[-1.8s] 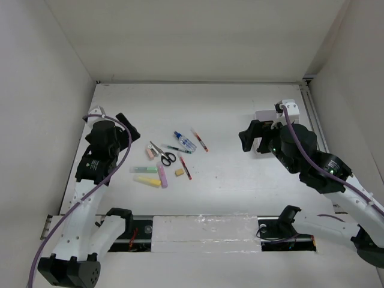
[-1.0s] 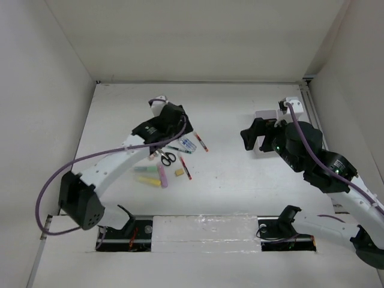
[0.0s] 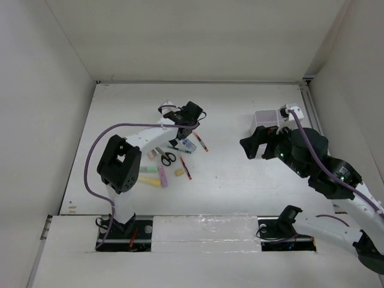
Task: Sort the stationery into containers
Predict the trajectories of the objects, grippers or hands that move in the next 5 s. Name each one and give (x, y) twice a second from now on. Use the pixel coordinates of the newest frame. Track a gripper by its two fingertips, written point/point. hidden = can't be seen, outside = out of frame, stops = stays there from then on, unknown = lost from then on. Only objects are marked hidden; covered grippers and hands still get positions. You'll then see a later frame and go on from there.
clear spray bottle with blue cap: (185, 142) (185, 142) (185, 142) hidden hidden hidden hidden hidden (200, 123) (205, 125) (208, 125)
robot's left gripper: (176, 140)/(191, 126) (182, 142)/(197, 129) (185, 146)/(200, 133) (187, 147)/(199, 137) (188, 146)/(197, 138) (188, 146)/(194, 141) (189, 144)/(193, 141) (182, 131)/(188, 128) (188, 130)/(193, 131) (204, 133)/(208, 136) (206, 133)/(209, 136)
robot's right gripper: (241, 139)/(263, 134) (241, 140)/(262, 136) (242, 143)/(262, 138) (241, 144)/(262, 139) (241, 145)/(262, 140) (241, 145)/(262, 140) (241, 144)/(262, 140) (252, 135)/(271, 132) (226, 111)/(241, 113) (204, 115)/(214, 114) (203, 119)/(207, 118)

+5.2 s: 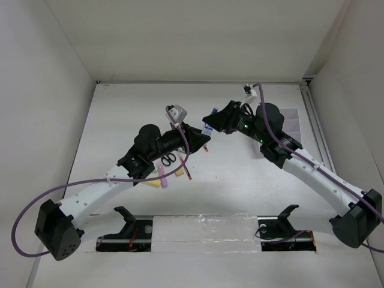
clear spray bottle with blue cap: (208, 125) (209, 124) (240, 119) hidden hidden hidden hidden hidden hidden hidden (292, 137)
robot's left gripper: (206, 133)/(210, 136) (201, 128)/(215, 140) (183, 128)/(203, 131) (164, 141)/(185, 138) (168, 146)/(189, 144) (171, 145)/(191, 144) (173, 144)/(192, 144) (173, 144)/(193, 144) (173, 143)/(193, 144) (166, 145)/(186, 142) (158, 144)/(179, 135)
robot's right gripper: (203, 118)/(207, 118) (205, 117)/(209, 116) (240, 108)/(247, 111) (300, 122)/(306, 128) (304, 125)/(309, 131) (305, 122)/(310, 128) (303, 122)/(308, 127) (301, 125)/(306, 131) (293, 122)/(303, 133) (285, 108)/(301, 125) (239, 115)/(260, 119)

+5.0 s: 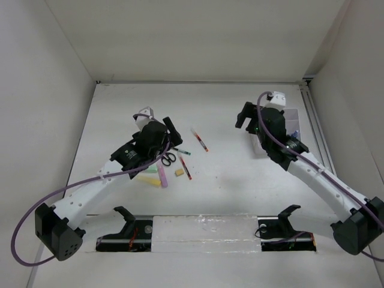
orange pen: (200, 140) (200, 140) (200, 140) (200, 140) (200, 141) (215, 131) (250, 104) (269, 92) (284, 95) (299, 98) (300, 100)
robot's left gripper: (158, 144)/(179, 135) (169, 134)/(189, 124) (136, 136)/(153, 121) (142, 136)/(161, 125) (144, 134)/(163, 123) (145, 135)/(164, 124) (144, 133)/(165, 126) (146, 137)/(166, 132) (147, 137)/(167, 132) stops
robot's right gripper: (239, 115)/(260, 119) (224, 124)/(244, 123) (199, 134)/(214, 129) (194, 137)/(206, 131) (200, 138)/(200, 138) (205, 129)/(205, 129) (251, 99)/(251, 99) (271, 92)/(271, 92) (281, 95)/(281, 95) (302, 96)/(302, 96) (301, 102)/(301, 102)

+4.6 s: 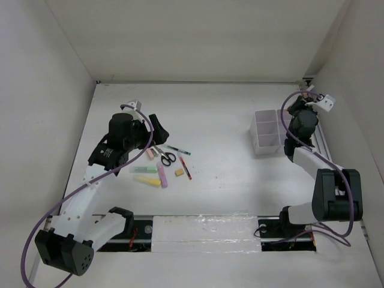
orange pen: (300, 98) (300, 101) (297, 105) (290, 112) hidden (288, 118) stops
green pen: (177, 149) (177, 149) (177, 149) (177, 149) (177, 149) (177, 149) (177, 149) (177, 149) (177, 149) (177, 148) (186, 140)
robot's left gripper: (148, 138)/(168, 134) (149, 138)/(169, 135) (150, 138)/(170, 135) (149, 138)/(170, 135) (147, 137)/(167, 133) (122, 142)/(142, 130) stops
robot's right gripper: (302, 96)/(302, 96) (301, 102)/(301, 102) (298, 102)/(298, 102) (287, 108)/(293, 111) (283, 96)/(294, 101) (211, 109)/(227, 104) (203, 116)/(215, 109) (180, 154)/(186, 148) (172, 150)/(178, 143) (174, 150)/(177, 145) (175, 144)/(175, 144)

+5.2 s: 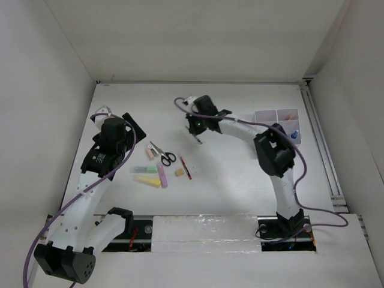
green pen: (193, 134) (255, 109) (290, 96) (293, 97) (296, 98) (297, 101) (296, 104) hidden (289, 117) stops
robot's left gripper: (120, 143)/(140, 130) (122, 142)/(142, 129) (123, 141)/(143, 129) (123, 140)/(144, 128) (123, 140)/(144, 128) (123, 140)/(144, 128) (123, 140)/(144, 128) (123, 140)/(143, 128) (118, 144)/(138, 129) (109, 148)/(127, 131) (106, 149)/(124, 130)
robot's right gripper: (190, 131)/(190, 131) (257, 88)/(257, 88) (302, 91)/(302, 91) (303, 94)/(303, 94) (300, 93)/(300, 93) (296, 102)/(296, 102) (293, 104)/(297, 106) (285, 101)/(301, 108) (245, 81)/(267, 80) (178, 149)/(189, 141) (178, 158)/(187, 151)

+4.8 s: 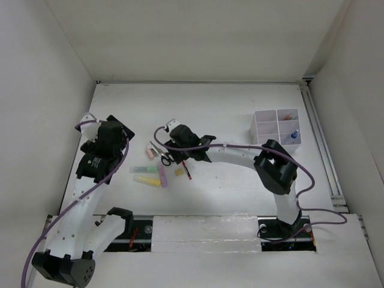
red pen: (185, 166) (184, 166) (183, 166) (207, 150) (269, 111) (302, 91) (301, 96) (297, 103) (291, 112) (287, 117) (287, 117)
robot's left gripper: (106, 149)/(124, 130) (106, 148)/(124, 130) (106, 148)/(124, 130) (106, 148)/(123, 130) (109, 144)/(128, 127) (113, 142)/(132, 126) (115, 141)/(134, 126) (116, 141)/(135, 126) (116, 141)/(136, 126) (116, 141)/(136, 126) (113, 146)/(131, 129)
robot's right gripper: (175, 156)/(185, 148) (178, 161)/(186, 155) (180, 164)/(182, 162) (195, 151)/(196, 150) (284, 81)/(284, 81) (304, 89)/(304, 89) (301, 91)/(301, 91) (296, 101)/(297, 102) (288, 103)/(300, 109) (255, 77)/(276, 78) (188, 130)/(205, 122)

